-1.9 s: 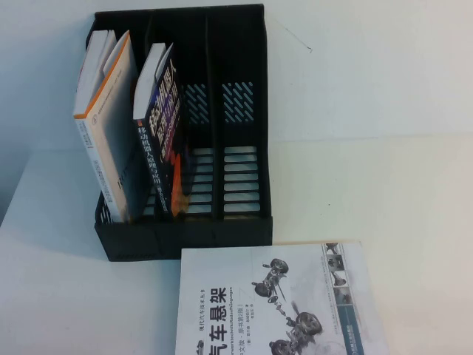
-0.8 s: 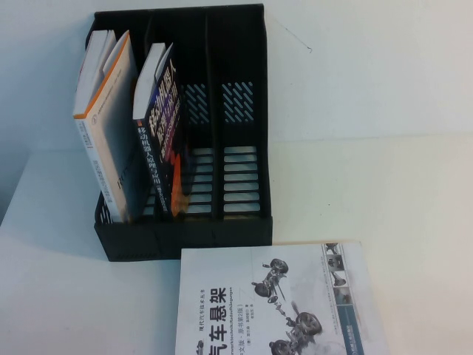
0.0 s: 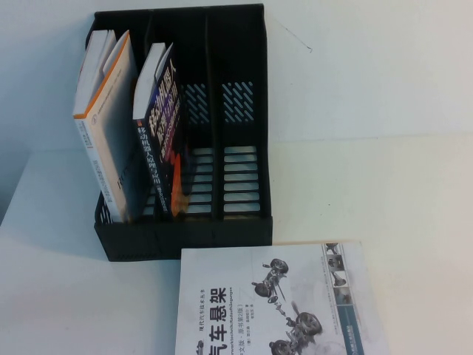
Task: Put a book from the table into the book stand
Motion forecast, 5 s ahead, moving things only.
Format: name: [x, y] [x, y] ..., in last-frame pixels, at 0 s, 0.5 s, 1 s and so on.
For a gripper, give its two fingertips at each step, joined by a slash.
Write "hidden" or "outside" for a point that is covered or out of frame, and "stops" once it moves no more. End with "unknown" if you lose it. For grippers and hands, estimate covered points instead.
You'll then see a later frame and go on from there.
white book with car suspension cover: [279, 317] [279, 317] [279, 317] [279, 317] [264, 316] [254, 315] [254, 316] [252, 317] [250, 317] [247, 317] [245, 317]
robot's left gripper: outside outside [89, 301]/[89, 301] [115, 299]/[115, 299] [112, 293]/[113, 293] [113, 291]/[114, 291] [116, 289]/[116, 289] [117, 283]/[117, 283] [139, 291]/[139, 291] [143, 295]/[143, 295] [143, 284]/[146, 281]
robot's right gripper: outside outside outside [397, 317]/[398, 317] [379, 317]/[379, 317] [356, 303]/[357, 303] [358, 307]/[358, 307] [349, 312]/[349, 312] [367, 280]/[367, 280] outside outside

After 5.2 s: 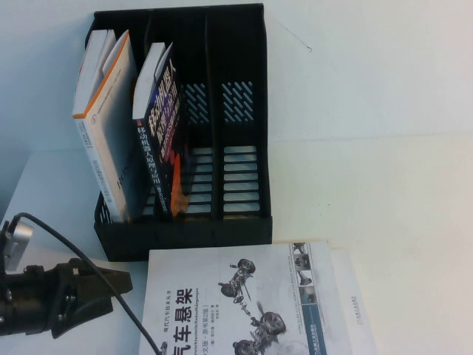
white book with car suspension cover: [245, 317] [246, 317] [246, 317] [249, 315] [248, 312] [213, 240] [170, 150] [150, 82] [164, 48] [187, 61] [169, 71]
robot's left gripper: [133, 290]/[149, 271] [156, 317]/[176, 294] [179, 317]/[192, 292] [187, 308]/[189, 302] [186, 303]/[189, 298] [171, 251]/[174, 248] [134, 133]/[138, 130] outside outside outside outside

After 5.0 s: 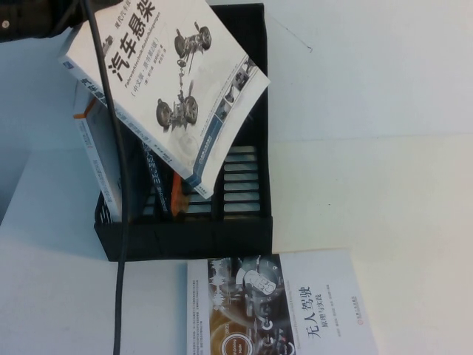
white book with car suspension cover: [169, 71] [169, 68] [169, 65] [187, 77] [195, 88] [198, 98] [201, 108] [207, 115] [214, 122] [219, 128] [219, 128]
robot's left gripper: outside outside outside outside outside [191, 5]/[199, 0] [197, 21]/[205, 16] [191, 19]/outside outside outside [23, 193]/[23, 193]

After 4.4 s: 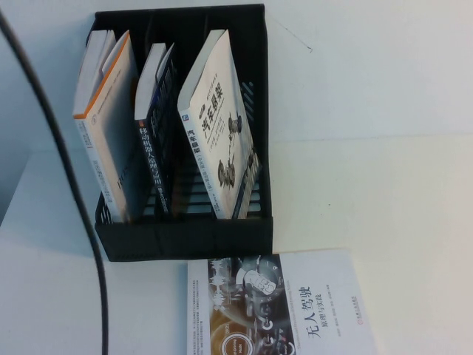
robot's left gripper: outside [15, 177]/[15, 177] [28, 207]/[29, 207] [11, 209]/[11, 209] outside outside outside outside stops

